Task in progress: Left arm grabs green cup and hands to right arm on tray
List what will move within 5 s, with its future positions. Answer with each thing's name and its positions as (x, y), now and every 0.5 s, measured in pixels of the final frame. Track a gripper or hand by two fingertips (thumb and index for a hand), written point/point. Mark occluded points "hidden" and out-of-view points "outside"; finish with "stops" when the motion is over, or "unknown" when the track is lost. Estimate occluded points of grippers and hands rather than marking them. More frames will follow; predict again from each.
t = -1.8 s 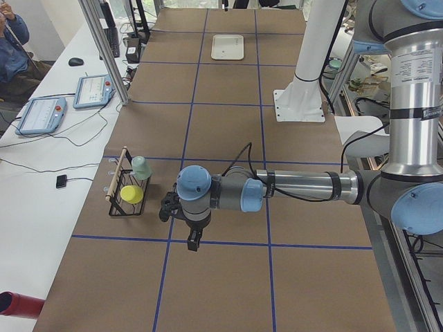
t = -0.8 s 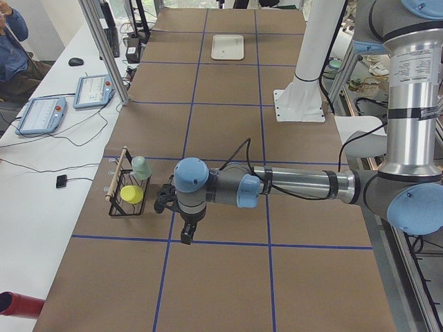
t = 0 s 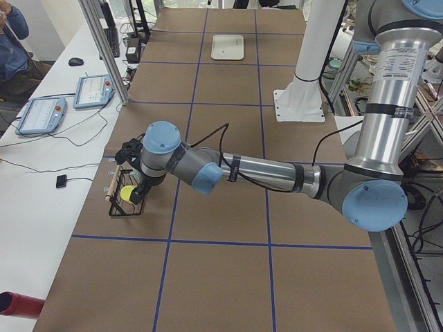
pale green cup: hidden hidden (141, 168) (141, 168) (141, 168) (141, 168) (141, 168) (141, 168) (141, 165) (137, 159) (131, 152)
left gripper: (134, 203)/(141, 196) (132, 185)/(139, 177) (130, 166)/(137, 159) (129, 164)/(137, 157) (129, 168)/(138, 159) (130, 170)/(139, 161) (131, 170)/(139, 163) (133, 171)/(140, 164) (132, 167)/(139, 161) (128, 160)/(136, 155) (122, 152)/(131, 148)
human hand on the left: (5, 19)/(3, 28) (8, 23)/(8, 29) (10, 26)/(13, 31) (18, 43)/(21, 47) (27, 64)/(31, 68) (33, 80)/(38, 84) (32, 81)/(37, 85) stops
human hand on the right: (3, 10)/(8, 12) (9, 20)/(14, 23) (16, 30)/(21, 34) (24, 23)/(29, 25) (32, 12)/(37, 12) (37, 4)/(42, 1) (35, 4)/(40, 2) (32, 5)/(37, 2) (30, 5)/(35, 2) (28, 5)/(33, 3) (26, 6)/(31, 3)

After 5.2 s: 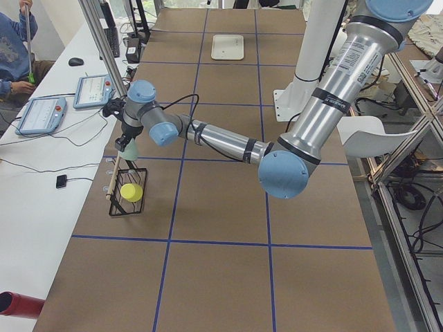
pale green cup: (129, 149) (133, 131) (149, 104) (171, 73) (185, 54) hidden hidden hidden hidden hidden hidden
left gripper: (120, 149)/(129, 145) (126, 133)/(135, 127) (145, 109)/(151, 101) (171, 80)/(174, 69) (191, 56)/(193, 45) (202, 43)/(204, 33) (212, 29)/(214, 20) (219, 22)/(221, 15) (224, 21)/(226, 14) (227, 21)/(229, 13) (228, 21)/(230, 13)
right gripper: (205, 3)/(206, 1) (205, 3)/(206, 1) (202, 4)/(203, 2) (197, 6)/(199, 3) (198, 9)/(200, 5) (209, 14)/(210, 9) (219, 19)/(221, 12) (226, 21)/(227, 14) (229, 21)/(231, 14) stops
human hand on the left: (29, 83)/(35, 86) (27, 79)/(33, 85) (25, 67)/(31, 73) (23, 49)/(29, 54) (22, 39)/(28, 43) (21, 42)/(28, 47) (20, 45)/(27, 50) (20, 47)/(26, 53) (19, 49)/(25, 54) (18, 50)/(24, 55) (17, 52)/(23, 56)
human hand on the right: (25, 6)/(30, 3) (24, 5)/(29, 2) (24, 14)/(29, 14) (24, 30)/(30, 33) (24, 40)/(29, 46) (22, 43)/(28, 48) (21, 46)/(26, 51) (21, 47)/(26, 52) (23, 47)/(28, 52) (24, 49)/(28, 55) (24, 56)/(27, 61)

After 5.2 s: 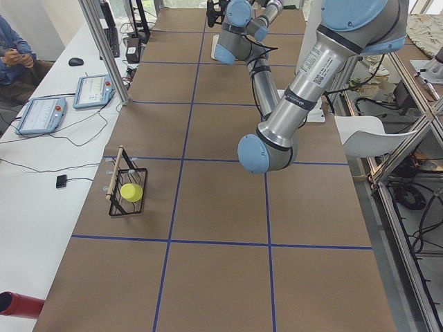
left gripper: (228, 21)/(230, 13) (229, 21)/(230, 14) (229, 21)/(230, 14) (229, 22)/(230, 14) (229, 22)/(230, 13) (229, 22)/(230, 13) (229, 22)/(230, 12) (227, 22)/(228, 11) (223, 21)/(224, 10) (215, 23)/(217, 13) (208, 43)/(210, 33)
right gripper: (232, 21)/(233, 14) (232, 21)/(233, 14) (232, 20)/(233, 15) (232, 19)/(233, 15) (232, 19)/(233, 15) (232, 19)/(233, 15) (232, 19)/(233, 15) (232, 19)/(233, 15) (230, 19)/(231, 14) (224, 18)/(225, 14) (210, 16)/(212, 13)
human hand on the left: (17, 53)/(23, 57) (15, 51)/(22, 56) (15, 50)/(22, 55) (15, 49)/(22, 54) (15, 49)/(22, 54) (15, 49)/(22, 55) (18, 49)/(25, 54) (23, 48)/(30, 54) (24, 51)/(32, 57) (17, 56)/(24, 63) (17, 57)/(23, 63)
human hand on the right: (24, 58)/(27, 64) (23, 59)/(26, 64) (23, 59)/(25, 64) (23, 59)/(25, 64) (22, 59)/(24, 64) (22, 59)/(24, 65) (23, 56)/(26, 62) (27, 51)/(30, 57) (28, 50)/(32, 56) (24, 52)/(28, 58) (23, 53)/(26, 59)

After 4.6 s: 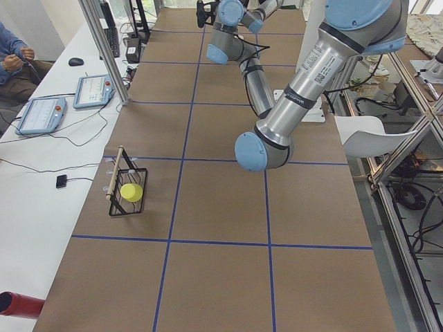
pale green cup: hidden hidden (199, 20) (204, 21) (208, 21) (214, 22) (220, 27) (224, 35) (227, 41) stops
left gripper: (214, 24)/(216, 13) (206, 48)/(209, 38) (199, 83)/(202, 72) (190, 137)/(194, 127) (182, 191)/(187, 181) (180, 238)/(185, 228) (191, 253)/(194, 243) (193, 254)/(196, 245) stops
right gripper: (223, 17)/(224, 14) (206, 15)/(209, 13) (197, 14)/(200, 13) (202, 16)/(204, 14) (207, 18)/(209, 15) (213, 20)/(214, 17) (219, 25)/(221, 22) (223, 32)/(224, 30) (225, 38)/(227, 35) (223, 32)/(224, 28) (221, 25)/(222, 22)
human hand on the left: (16, 57)/(22, 64) (17, 57)/(23, 62) (17, 56)/(24, 61) (18, 54)/(24, 59) (18, 52)/(25, 58) (18, 51)/(25, 56) (19, 52)/(26, 57) (19, 56)/(26, 61) (19, 59)/(26, 63) (20, 55)/(27, 60) (21, 52)/(28, 56)
human hand on the right: (24, 52)/(27, 58) (22, 53)/(26, 59) (22, 54)/(25, 60) (22, 53)/(26, 59) (23, 52)/(26, 59) (24, 51)/(27, 58) (26, 49)/(28, 56) (31, 47)/(29, 56) (35, 45)/(30, 55) (31, 47)/(30, 56) (27, 49)/(29, 56)

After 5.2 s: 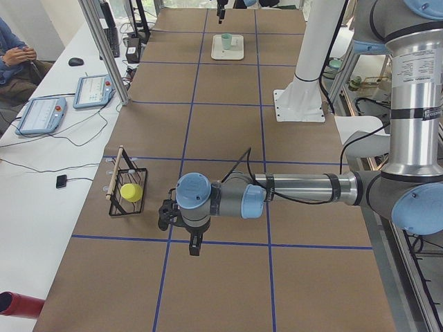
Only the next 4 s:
human hand on the left: (21, 50)/(28, 55) (15, 54)/(22, 58) (10, 57)/(17, 62) (9, 59)/(15, 63) (8, 60)/(15, 64) (8, 58)/(15, 63) stops
human hand on the right: (26, 50)/(29, 56) (23, 52)/(24, 59) (20, 55)/(19, 61) (20, 57)/(18, 63) stops

